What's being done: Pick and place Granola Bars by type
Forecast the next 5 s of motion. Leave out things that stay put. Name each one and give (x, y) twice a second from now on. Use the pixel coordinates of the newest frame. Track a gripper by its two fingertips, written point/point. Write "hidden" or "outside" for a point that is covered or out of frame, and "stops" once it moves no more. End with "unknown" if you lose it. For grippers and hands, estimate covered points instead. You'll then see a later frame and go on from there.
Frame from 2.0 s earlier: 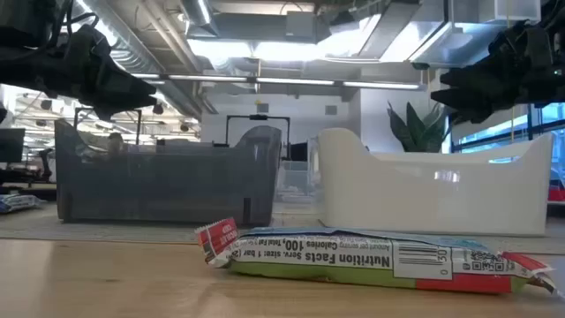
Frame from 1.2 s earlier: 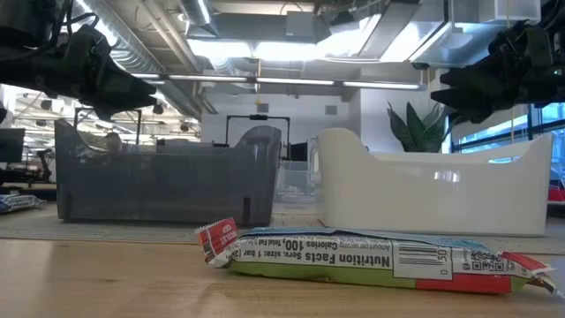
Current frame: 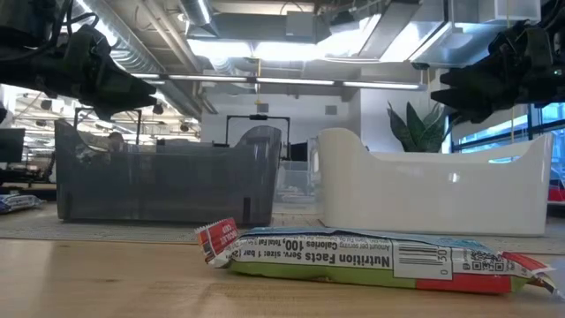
robot's right gripper: (439, 83)/(431, 99) (439, 82)/(431, 99) (438, 82)/(431, 99) (432, 81)/(430, 103) (433, 63)/(430, 96) (427, 56)/(440, 86) (468, 124)/(507, 127) (487, 174)/(532, 171) (493, 212)/(542, 213) (497, 220)/(538, 221) (502, 220)/(528, 221)

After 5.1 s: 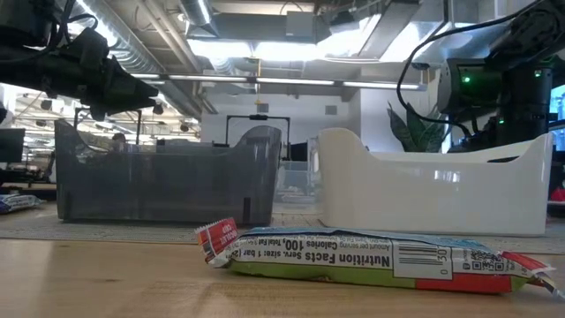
red granola bar: hidden hidden (406, 140) (339, 178) (298, 201) stops
robot's right gripper: (503, 220)/(527, 221) (490, 212)/(508, 212) (396, 132)/(407, 139) (325, 86)/(331, 95) (330, 98)/(338, 108) (503, 84)/(517, 94) outside outside outside outside outside

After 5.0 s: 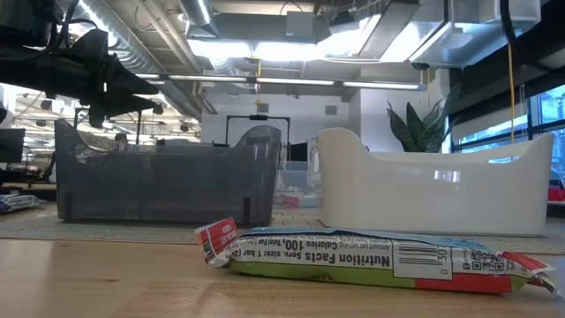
silver granola bar: hidden hidden (430, 69) (395, 151) hidden hidden hidden hidden hidden hidden hidden
robot's left gripper: (154, 104)/(157, 92) (154, 104)/(157, 92) (155, 103)/(156, 91) (156, 98)/(153, 86) (155, 99)/(153, 86) (156, 100)/(153, 82) (158, 86)/(155, 61) (146, 81)/(138, 62) (123, 96)/(95, 89) (77, 134)/(21, 126) (61, 170)/(1, 165)
robot's right gripper: outside (554, 35)/(558, 56) (388, 49)/(392, 61) (390, 178)/(392, 178) (397, 200)/(397, 201) (393, 167)/(399, 174) (430, 70)/(431, 89) (423, 53)/(426, 71) (423, 54)/(425, 72) (426, 57)/(428, 75) (454, 96)/(455, 109)

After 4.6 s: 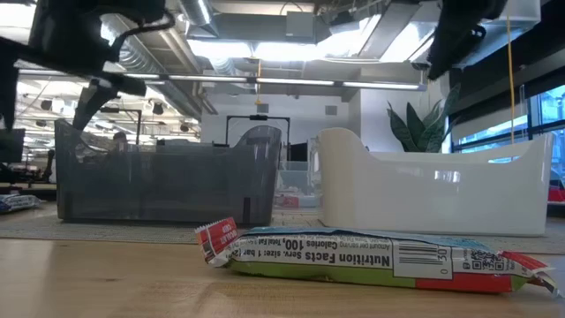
blue and green granola bar: (15, 203) (15, 203) (10, 204) (2, 204) hidden hidden hidden hidden (138, 58) (198, 125) (206, 133)
robot's left gripper: (67, 141)/(8, 131) (51, 177)/outside (36, 199)/outside (0, 211)/outside outside outside outside outside (191, 41)/(183, 19) (192, 145)/(183, 137) (195, 156)/(187, 151)
robot's right gripper: (432, 65)/(433, 81) (452, 94)/(453, 107) (448, 91)/(450, 105) (450, 90)/(451, 105) (450, 90)/(451, 105) (451, 90)/(452, 105) (452, 90)/(451, 105) (453, 90)/(451, 105) (450, 88)/(449, 104) (435, 75)/(434, 95) (428, 69)/(429, 91)

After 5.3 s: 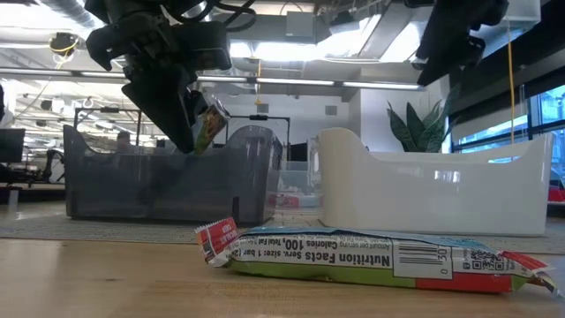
blue and green granola bar: (206, 133) (184, 208) stops
robot's left gripper: (195, 156)/(188, 151) (197, 157)/(185, 149) (217, 96)/(204, 81) (184, 0)/outside outside outside (48, 57)/outside outside outside outside outside
robot's right gripper: (420, 59)/(422, 85) (414, 54)/(417, 81) (412, 51)/(415, 79) (411, 51)/(414, 79) (412, 51)/(411, 78) (412, 51)/(411, 78) (412, 51)/(411, 78) (409, 52)/(409, 78) stops

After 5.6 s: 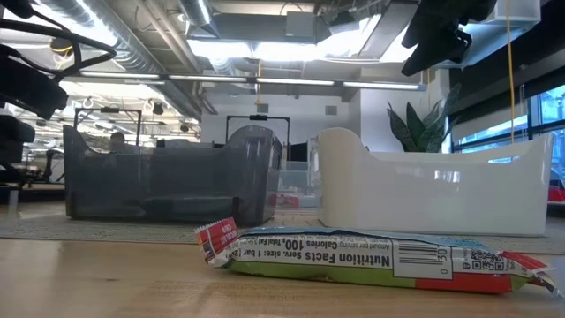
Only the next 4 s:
robot's left gripper: outside outside outside outside (1, 57)/outside outside outside outside outside
robot's right gripper: (405, 48)/(406, 75) (406, 49)/(407, 75) (406, 49)/(407, 75) (406, 49)/(406, 75) (393, 31)/(392, 61) outside outside outside outside

